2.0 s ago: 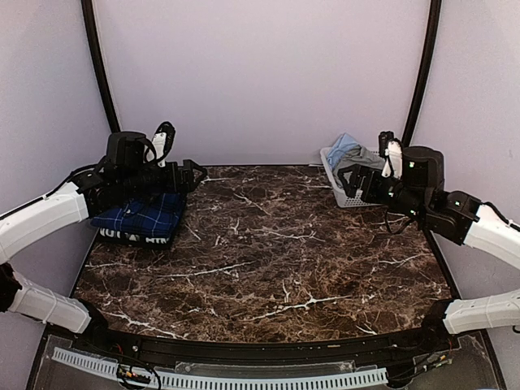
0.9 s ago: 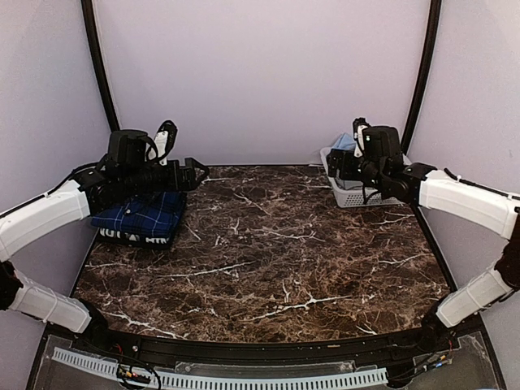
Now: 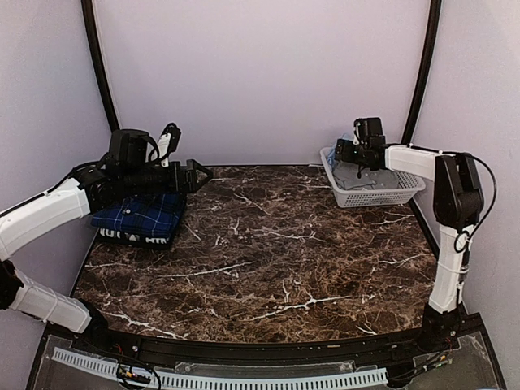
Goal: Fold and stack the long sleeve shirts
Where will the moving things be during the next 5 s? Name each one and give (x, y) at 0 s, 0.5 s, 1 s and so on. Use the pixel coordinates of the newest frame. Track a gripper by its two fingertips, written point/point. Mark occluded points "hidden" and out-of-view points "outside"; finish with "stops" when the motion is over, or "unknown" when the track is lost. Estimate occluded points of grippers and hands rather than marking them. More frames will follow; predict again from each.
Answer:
gray long sleeve shirt: (363, 171) (363, 172) (363, 172) (363, 171) (363, 171) (363, 171) (363, 171) (363, 172) (363, 170) (364, 167) (351, 154)
robot's right gripper: (337, 150)/(360, 155) (339, 174)/(360, 177) (347, 176)/(350, 176) (351, 165)/(351, 165) (359, 117)/(359, 117) (352, 108)/(359, 109) (337, 160)/(362, 160) (337, 174)/(356, 174) (351, 168)/(351, 168) (356, 143)/(356, 143) (341, 87)/(341, 87)

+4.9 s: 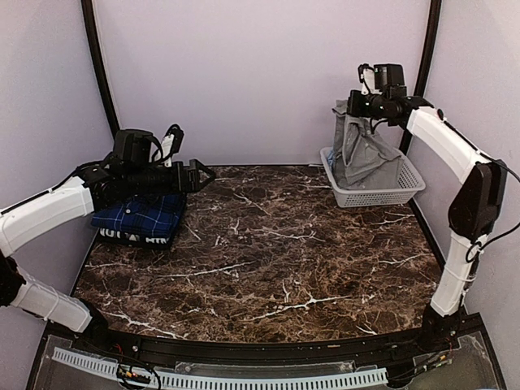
gray long sleeve shirt: (363, 154) (313, 154) (293, 189) (288, 226) (287, 234) (287, 234) (285, 235) (275, 239) (266, 252) (265, 256) (265, 256)
robot's left gripper: (191, 181)/(215, 176) (198, 176)/(220, 171) (198, 174)/(219, 170) (204, 185)/(225, 181) (224, 224)/(245, 219) (230, 231)/(250, 227) (245, 235)/(252, 234) (223, 229)/(224, 229) (191, 273)/(192, 273) (199, 235)/(213, 235) (244, 210)/(259, 209)
robot's right gripper: (348, 104)/(348, 104) (324, 49)/(325, 49) (313, 61)/(313, 61) (304, 186)/(320, 190) (280, 215)/(301, 212) (261, 269)/(280, 261) (277, 266)/(277, 266) (327, 222)/(327, 222) (360, 220)/(360, 220) (355, 236)/(355, 236) (352, 238)/(352, 238)

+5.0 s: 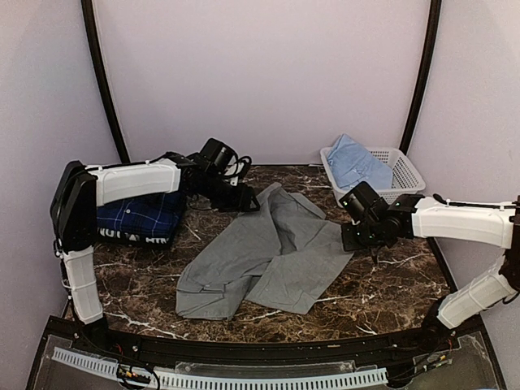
gray long sleeve shirt: (265, 256) (265, 256) (263, 254) (265, 219) (276, 183) (283, 162) (265, 253) (258, 282) (258, 282) (258, 283) (260, 278)
robot's left gripper: (244, 210)/(259, 209) (257, 205)/(271, 205) (262, 193)/(262, 193) (223, 133)/(224, 133) (177, 107)/(178, 107) (124, 63)/(124, 63) (174, 165)/(174, 165) (179, 208)/(180, 207) (183, 213)/(183, 213) (188, 217)/(188, 216) (192, 211)/(192, 211)
robot's right gripper: (352, 238)/(352, 238) (349, 236)/(349, 236) (351, 228)/(351, 228) (360, 188)/(360, 188) (400, 114)/(400, 114) (461, 48)/(461, 48) (342, 175)/(342, 175) (345, 208)/(345, 208) (326, 207)/(343, 205) (287, 227)/(300, 225) (280, 216)/(292, 214)

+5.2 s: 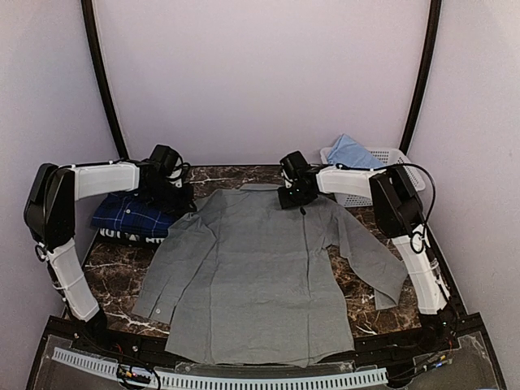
gray long sleeve shirt: (262, 273) (262, 272) (262, 273) (262, 273) (262, 273) (263, 273) (265, 273) (269, 272) (272, 272) stops
robot's left gripper: (196, 210)/(197, 210) (196, 200)/(203, 198) (168, 215)/(185, 208) (147, 270)/(165, 263) (134, 307)/(151, 298) (142, 303)/(154, 295) (149, 294)/(150, 293) (166, 247)/(166, 247) (194, 223)/(194, 223) (203, 212)/(204, 211) (189, 228)/(200, 223)
robot's right gripper: (283, 203)/(295, 201) (286, 194)/(302, 190) (275, 191)/(293, 185) (269, 205)/(287, 199) (264, 214)/(282, 208) (260, 217)/(278, 210) (257, 220)/(275, 212) (238, 224)/(255, 215) (203, 235)/(219, 222) (201, 227)/(203, 225) (241, 208)/(241, 208)

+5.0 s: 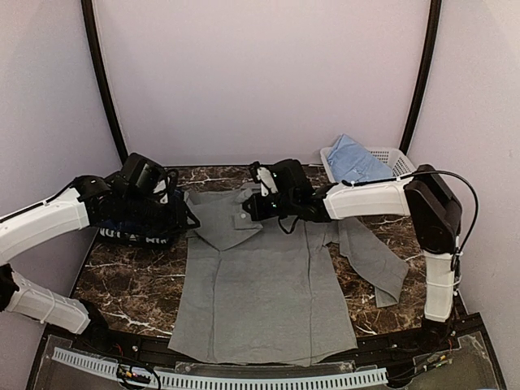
gray long sleeve shirt: (274, 272) (274, 272) (274, 272) (274, 264) (274, 259) (274, 258) (274, 257) (273, 255) (274, 248) (282, 243) (289, 247)
robot's left gripper: (188, 231)/(200, 225) (166, 303)/(179, 298) (164, 331)/(177, 328) (177, 326)/(186, 324) (175, 311)/(183, 309) (168, 316)/(176, 315) (169, 324)/(177, 323) (172, 322)/(173, 322) (169, 303)/(169, 303) (196, 281)/(196, 281) (224, 290)/(224, 290)
robot's right gripper: (244, 208)/(244, 208) (269, 215)/(269, 215) (266, 222)/(266, 222) (265, 221)/(265, 221) (274, 212)/(275, 212) (273, 212)/(274, 212) (265, 196)/(265, 196) (249, 168)/(249, 168) (245, 140)/(246, 140) (284, 114)/(284, 114) (309, 132)/(310, 132)

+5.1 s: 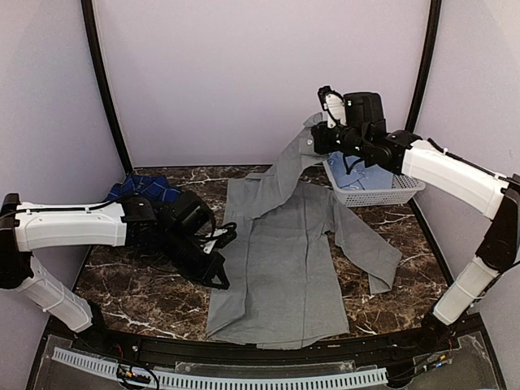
gray long sleeve shirt: (290, 248) (290, 252) (290, 257) stops
robot's left gripper: (227, 287)/(228, 288) (226, 273)/(230, 274) (235, 266)/(238, 266) (243, 279)/(246, 278) (238, 274)/(241, 273) (219, 257)/(222, 256) (217, 262)/(220, 261) (214, 265)/(216, 264) stops
robot's right gripper: (313, 131)/(314, 131) (316, 137)/(316, 137) (302, 161)/(302, 161) (295, 191)/(295, 191) (278, 210)/(278, 210) (249, 248)/(249, 248) (239, 257)/(240, 257) (234, 271)/(242, 267) (236, 264)/(246, 259) (238, 271)/(245, 267) (236, 285)/(244, 280)

